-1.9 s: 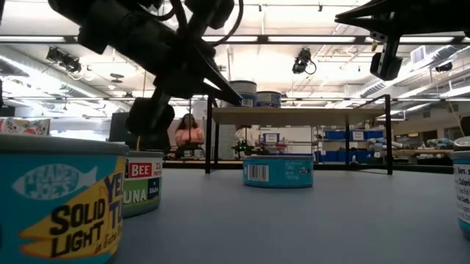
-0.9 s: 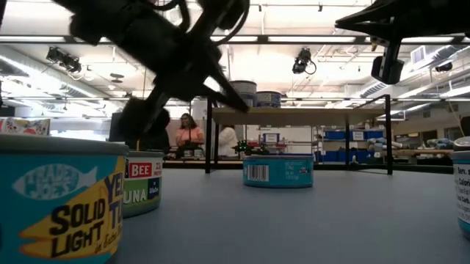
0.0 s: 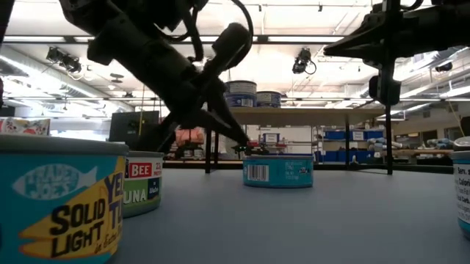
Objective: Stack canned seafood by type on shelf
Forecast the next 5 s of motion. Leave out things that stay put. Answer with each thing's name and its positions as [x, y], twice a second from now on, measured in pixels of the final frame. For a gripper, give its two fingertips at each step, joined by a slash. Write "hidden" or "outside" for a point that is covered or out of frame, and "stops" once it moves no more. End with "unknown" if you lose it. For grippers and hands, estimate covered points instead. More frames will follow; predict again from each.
teal tuna can: [278, 172] [278, 172] [272, 171] [266, 166] [263, 161] [263, 161] [260, 157] [254, 152] [251, 149] [260, 153] [260, 159]
robot's left gripper: [248, 142]/[248, 142] [257, 149]/[257, 149] [248, 151]/[248, 151] [233, 167]/[233, 167] [228, 172]/[228, 172] [228, 173]/[228, 173] [230, 172]/[230, 172] [230, 173]/[230, 173] [234, 168]/[234, 168] [239, 163]/[239, 163] [244, 157]/[244, 157]
robot's right gripper: [325, 51]/[325, 51] [325, 51]/[325, 52] [325, 50]/[325, 51] [335, 48]/[335, 51] [340, 87]/[341, 107] [312, 109]/[322, 148] [273, 117]/[285, 157] [267, 117]/[276, 151] [279, 111]/[283, 147] [291, 82]/[290, 115] [338, 105]/[336, 119]

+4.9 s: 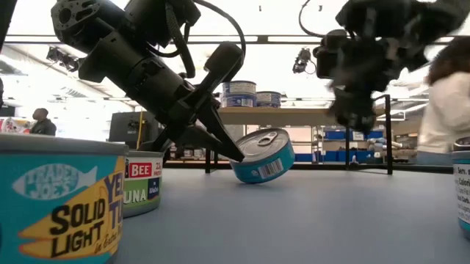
teal tuna can: [261, 156] [258, 170] [259, 170] [270, 170] [287, 170] [304, 171] [304, 176] [305, 177] [305, 177] [314, 177] [316, 177]
robot's left gripper: [243, 158]/[243, 158] [246, 153]/[246, 153] [242, 152]/[242, 152] [235, 160]/[235, 160] [228, 170]/[228, 170] [238, 161]/[238, 161] [246, 100]/[246, 100] [246, 115]/[246, 115] [268, 133]/[268, 133] [260, 146]/[260, 146] [274, 141]/[274, 141]
robot's right gripper: [330, 90]/[327, 111] [322, 79]/[322, 92] [279, 89]/[287, 104] [288, 133]/[300, 151] [277, 122]/[291, 148] [309, 68]/[302, 103] [326, 66]/[321, 98] [328, 86]/[325, 115] [326, 92]/[325, 119] [331, 100]/[329, 125] [331, 102]/[330, 126]

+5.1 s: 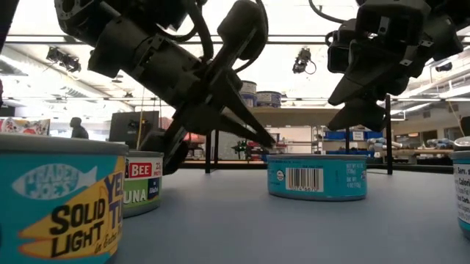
teal tuna can: [316, 177] [330, 178] [307, 160] [345, 170] [394, 186] [401, 186] [380, 184] [304, 175] [292, 173] stops
robot's left gripper: [274, 142]/[274, 142] [270, 152]/[270, 152] [272, 180]/[272, 180] [278, 175]/[278, 175] [282, 155]/[282, 155] [268, 121]/[268, 121] [269, 118]/[269, 118] [271, 114]/[271, 114] [249, 142]/[249, 142] [268, 135]/[268, 135] [266, 132]/[266, 132]
robot's right gripper: [333, 103]/[331, 127] [331, 111]/[331, 132] [337, 119]/[339, 140] [354, 113]/[354, 137] [398, 115]/[371, 124] [406, 130]/[404, 131] [394, 163]/[393, 164] [305, 165]/[305, 165] [283, 80]/[283, 80] [303, 85]/[303, 85] [343, 77]/[343, 77]

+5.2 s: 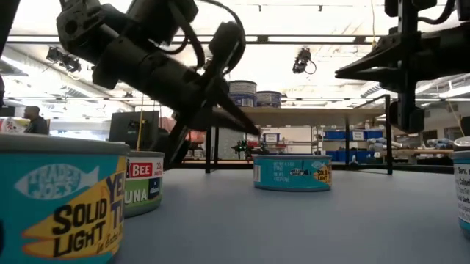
robot's left gripper: [261, 132]/[261, 132] [261, 142]/[261, 142] [263, 154]/[263, 154] [258, 162]/[258, 162] [255, 167]/[255, 167] [254, 168]/[254, 168] stops
robot's right gripper: [336, 74]/[336, 74] [336, 80]/[336, 80] [336, 82]/[336, 82] [359, 103]/[359, 105] [353, 91]/[358, 123] [333, 114]/[345, 145] [320, 126]/[337, 163] [314, 132]/[333, 170] [303, 131]/[322, 166] [307, 136]/[327, 172] [305, 139]/[327, 179]

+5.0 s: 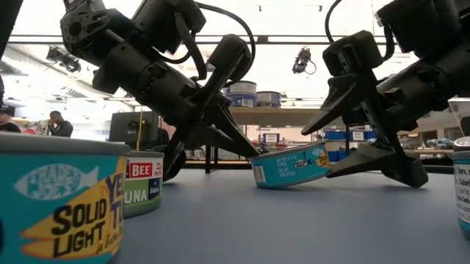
teal tuna can: [290, 165] [290, 165] [287, 163] [285, 161] [281, 160] [286, 107] [280, 76] [279, 75] [286, 86] [281, 92] [271, 97]
robot's left gripper: [253, 170]/[253, 170] [253, 170]/[253, 170] [254, 168]/[254, 168] [266, 151]/[267, 148] [294, 77]/[295, 69] [216, 71]/[216, 65] [213, 70]/[213, 64] [213, 71]/[213, 65] stops
robot's right gripper: [305, 139]/[327, 179] [304, 142]/[328, 182] [292, 149]/[311, 176] [295, 148]/[307, 166] [288, 144]/[299, 162] [296, 103]/[300, 120] [287, 71]/[287, 83] [284, 74]/[288, 85] [291, 80]/[293, 91] [289, 86]/[292, 96] [280, 91]/[283, 101]

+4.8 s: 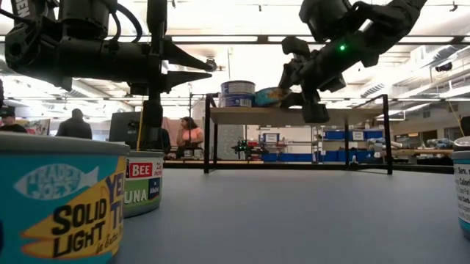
robot's left gripper: [212, 74]/[212, 68] [212, 74]/[212, 68] [212, 74]/[212, 68] [212, 74]/[212, 68] [212, 74]/[212, 68] [214, 61]/[214, 55] outside outside outside outside [153, 158]/[153, 158]
robot's right gripper: [279, 93]/[281, 104] [275, 91]/[279, 102] [266, 77]/[274, 103] [271, 72]/[283, 96] [269, 85]/[285, 107] [271, 74]/[289, 95] [359, 1]/[358, 57] [353, 50]/[356, 104] [343, 90]/[343, 94] [364, 87]/[364, 88] [362, 65]/[362, 66]

